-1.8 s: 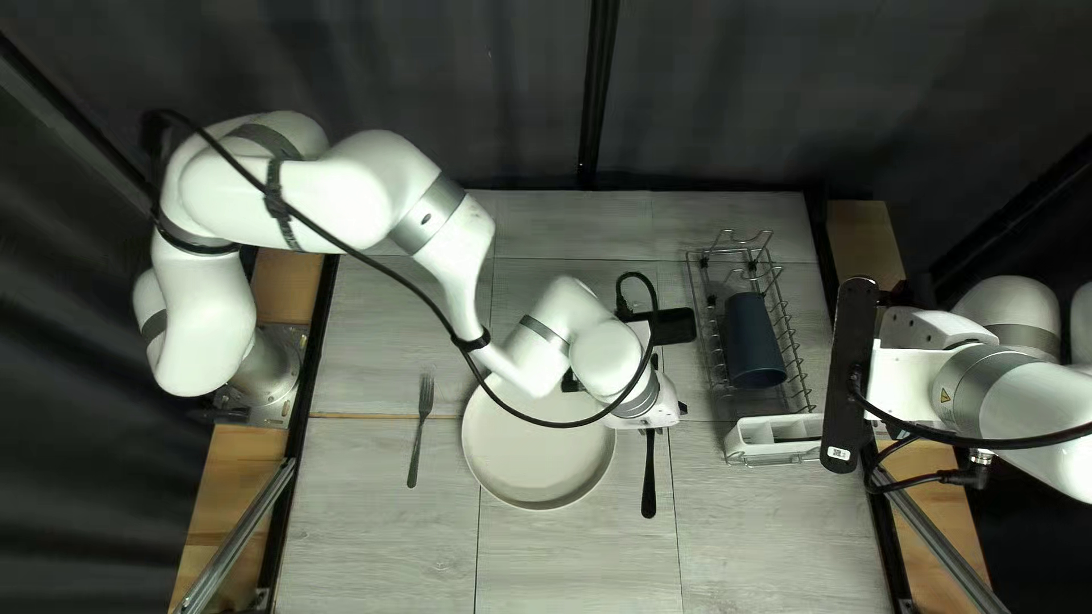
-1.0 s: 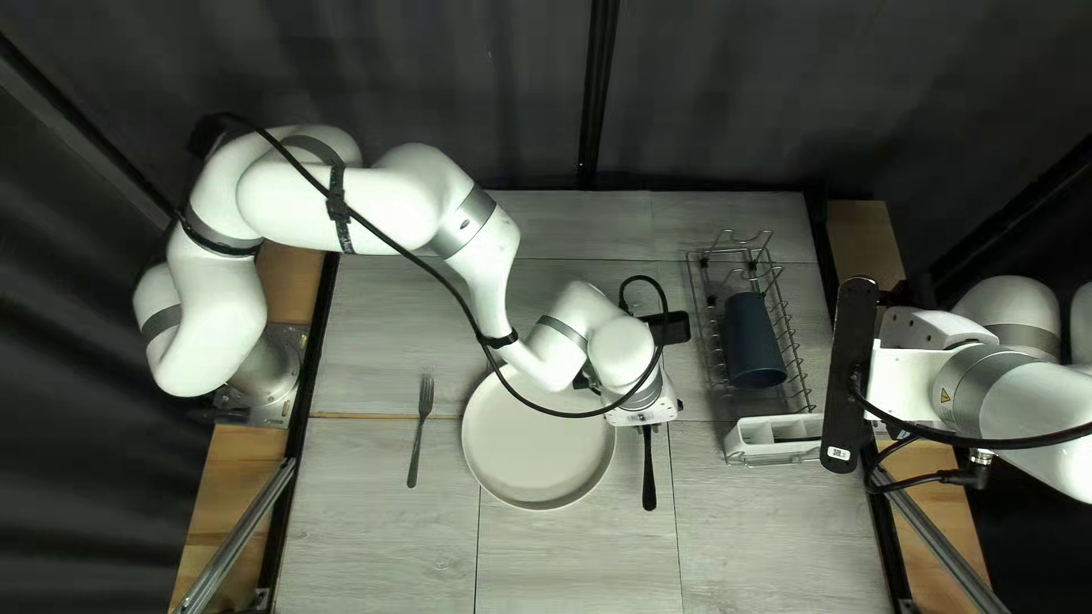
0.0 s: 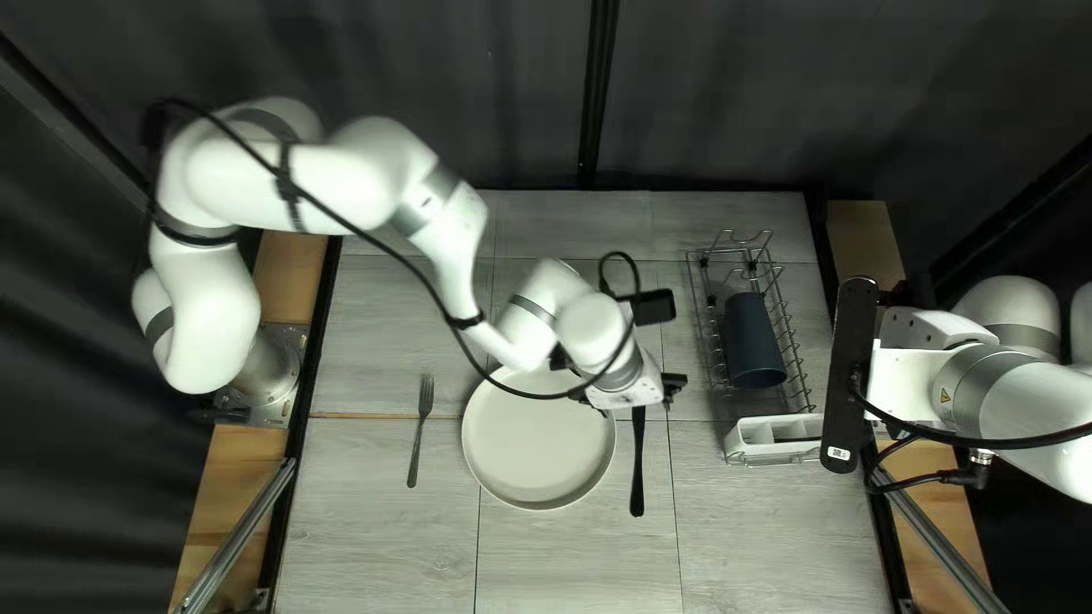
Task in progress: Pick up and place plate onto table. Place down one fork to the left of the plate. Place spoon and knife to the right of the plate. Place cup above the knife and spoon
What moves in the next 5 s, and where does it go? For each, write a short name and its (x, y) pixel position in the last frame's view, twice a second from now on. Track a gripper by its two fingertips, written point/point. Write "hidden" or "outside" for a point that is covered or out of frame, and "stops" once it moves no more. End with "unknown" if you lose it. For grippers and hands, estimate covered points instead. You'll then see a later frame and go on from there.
robot's left gripper: (603, 405)/(660, 397) (578, 378)/(642, 373) (556, 366)/(618, 367) (515, 364)/(572, 381) (572, 300)/(628, 314) (611, 305)/(663, 323) (603, 330)/(653, 354) (619, 311)/(665, 338) (597, 252)/(640, 271) (549, 216)/(588, 229) (516, 182)/(552, 190)

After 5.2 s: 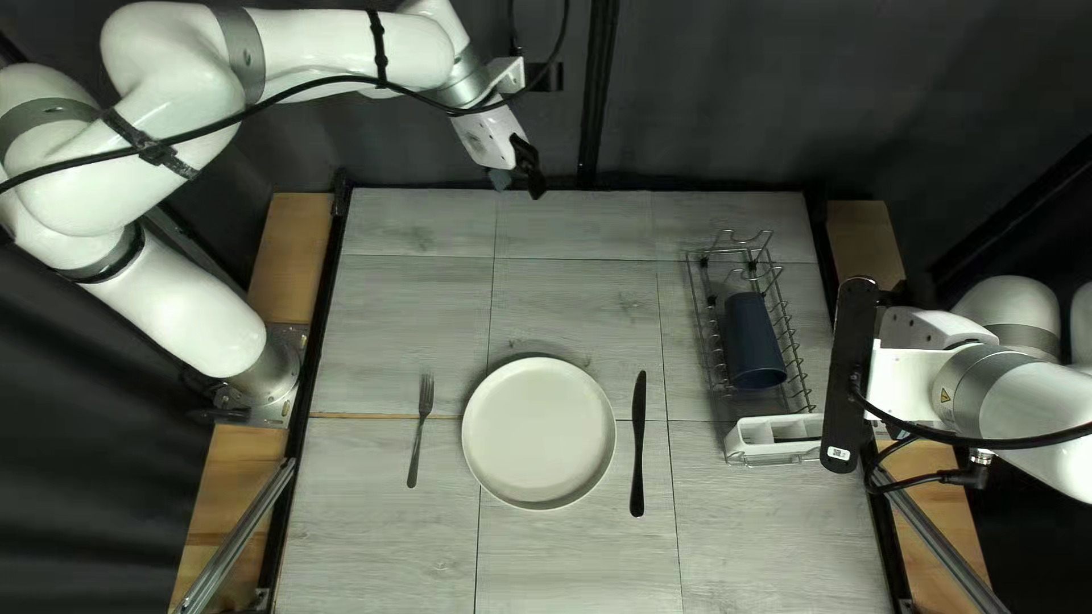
robot's left gripper: (500, 179)/(535, 185) (465, 180)/(499, 184) (434, 178)/(465, 181) (463, 197)/(488, 205) (516, 225)/(525, 243) (550, 264)/(557, 288) (556, 301)/(555, 327) (579, 368)/(562, 394) (588, 388)/(567, 416) (516, 378)/(527, 424) (460, 332)/(499, 384)

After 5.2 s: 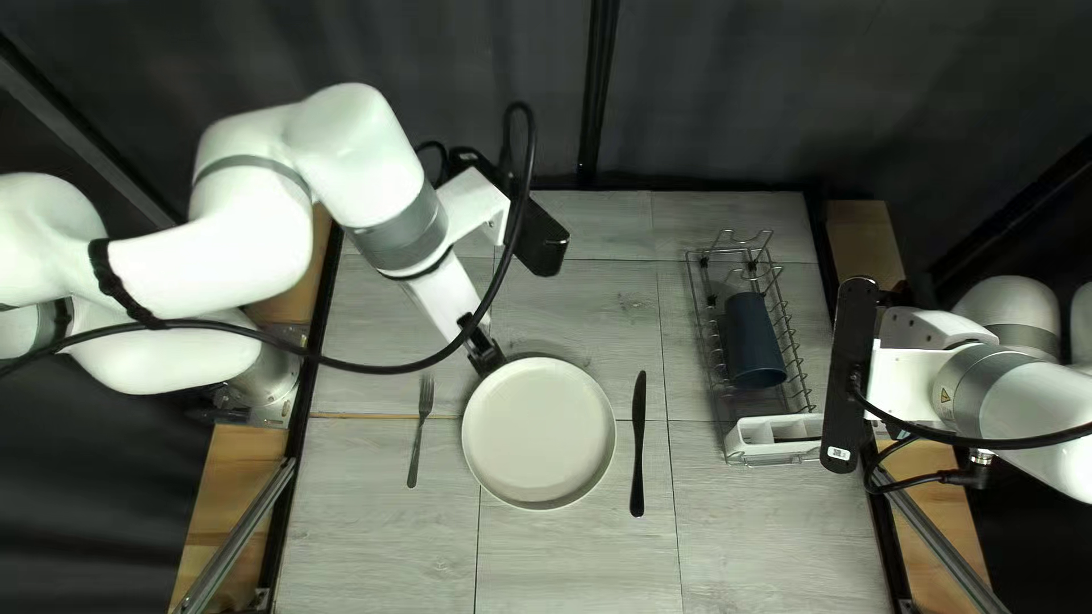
robot's left gripper: (445, 306)/(486, 358) (417, 321)/(450, 377) (395, 327)/(424, 386) stops
robot's right gripper: (866, 380)/(875, 302) (866, 380)/(875, 302) (866, 380)/(875, 302) (866, 380)/(875, 302) (866, 379)/(874, 302) (876, 399)/(865, 322) (880, 453)/(865, 381) (871, 473)/(862, 404) (864, 474)/(853, 408) (853, 438)/(853, 438) (873, 431)/(873, 431)

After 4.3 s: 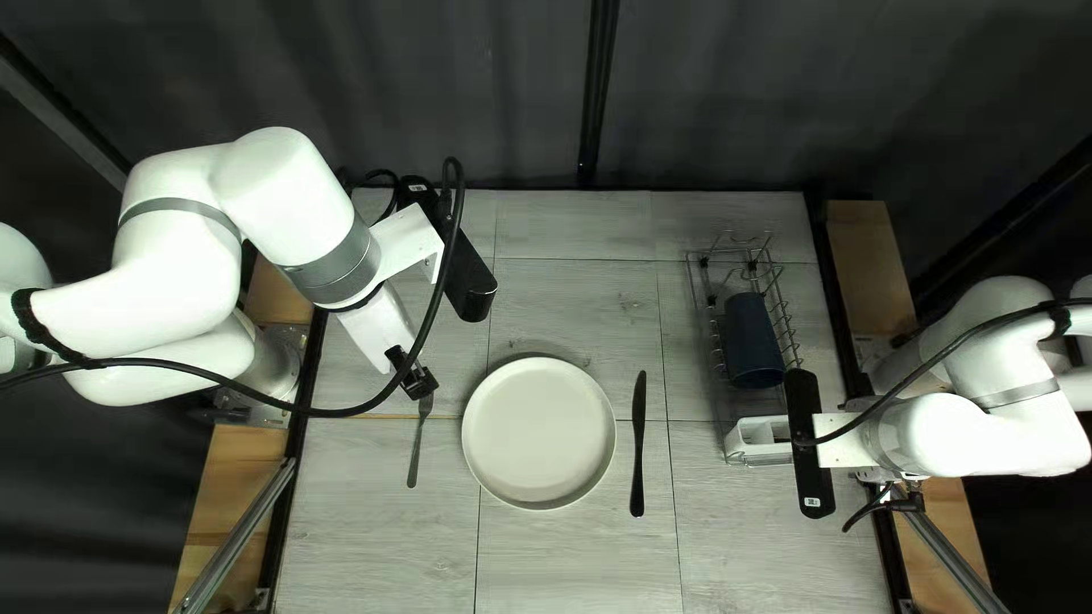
black spoon: (822, 438) (817, 436) (811, 434) (806, 432) (785, 455) (763, 471) (739, 473) (715, 474) (694, 471) (674, 460) (674, 460)
robot's right gripper: (860, 471)/(849, 409) (854, 438)/(854, 438) (902, 419)/(902, 419) (862, 421)/(862, 421) (820, 451)/(820, 451) (784, 448)/(784, 448) (731, 446)/(731, 446) (726, 443)/(726, 443) (693, 438)/(693, 438) (674, 420)/(674, 420) (674, 419)/(674, 419)

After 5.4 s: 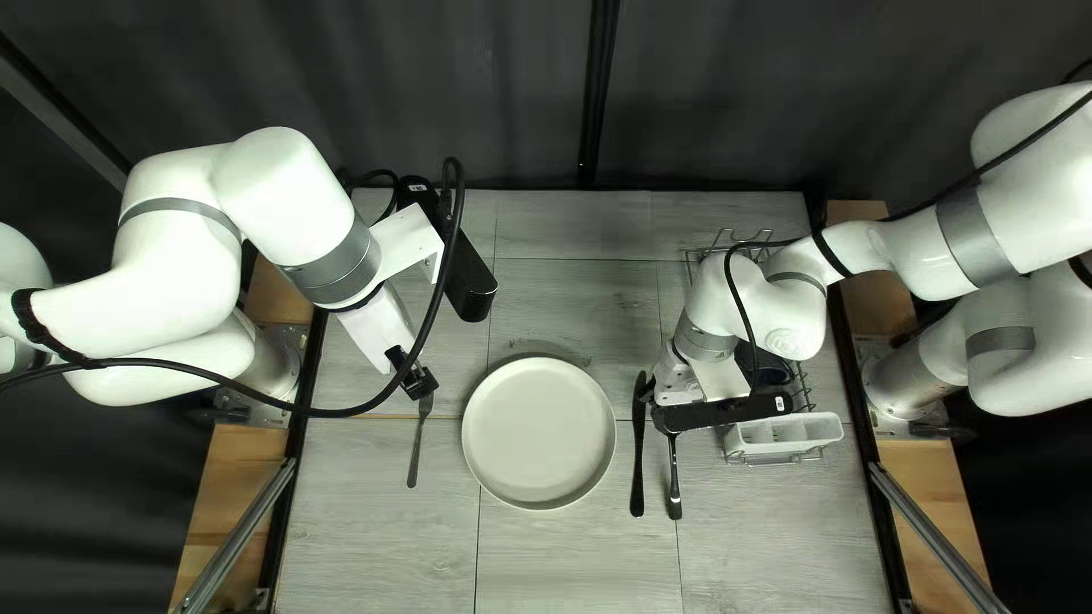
dark blue cup: (751, 339) (751, 339) (751, 339) (751, 339) (751, 339) (751, 339) (757, 330) (686, 375) (631, 398) (578, 420) (565, 425)
robot's right gripper: (672, 414)/(672, 414) (700, 397)/(648, 404) (714, 383)/(659, 388) (775, 349)/(714, 351) (789, 331)/(733, 338) (755, 343)/(755, 343) (759, 337)/(759, 337) (684, 391)/(684, 391) (605, 434)/(605, 434) (567, 441)/(567, 441) (594, 426)/(538, 438)

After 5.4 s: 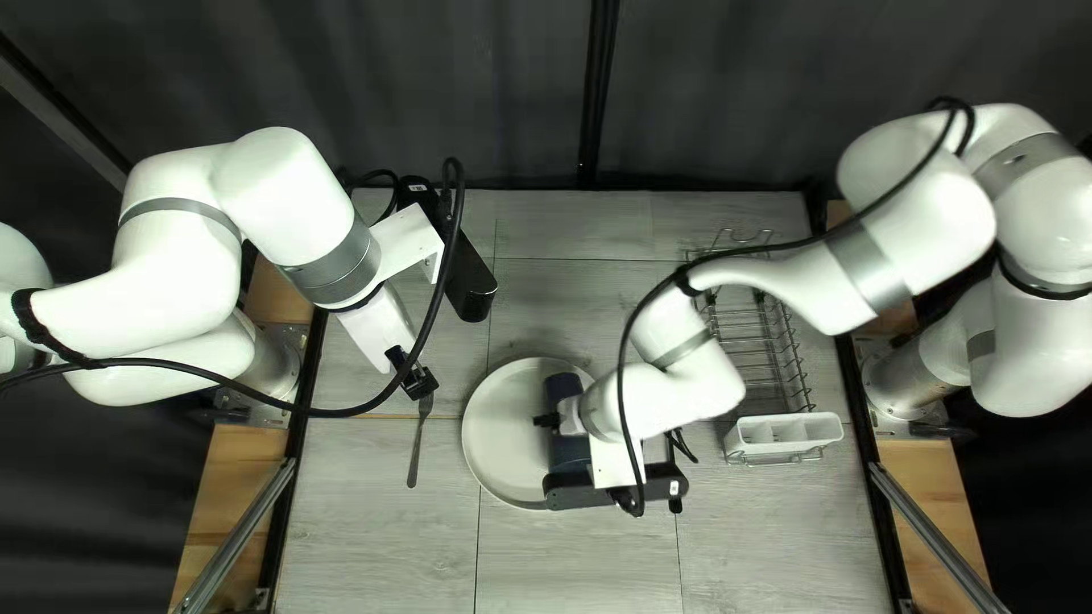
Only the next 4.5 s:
dark blue cup: (568, 423) (570, 423) (570, 423) (570, 423) (572, 424) (577, 426) (581, 427) (599, 408) (629, 369) (650, 341)
robot's right gripper: (615, 419)/(556, 424) (640, 472)/(579, 455) (634, 481)/(576, 458) (616, 509)/(572, 465) (593, 499)/(564, 449) (581, 471)/(562, 420) (578, 427)/(578, 427) (612, 400)/(612, 400) (630, 354)/(630, 354) (629, 304)/(629, 304)

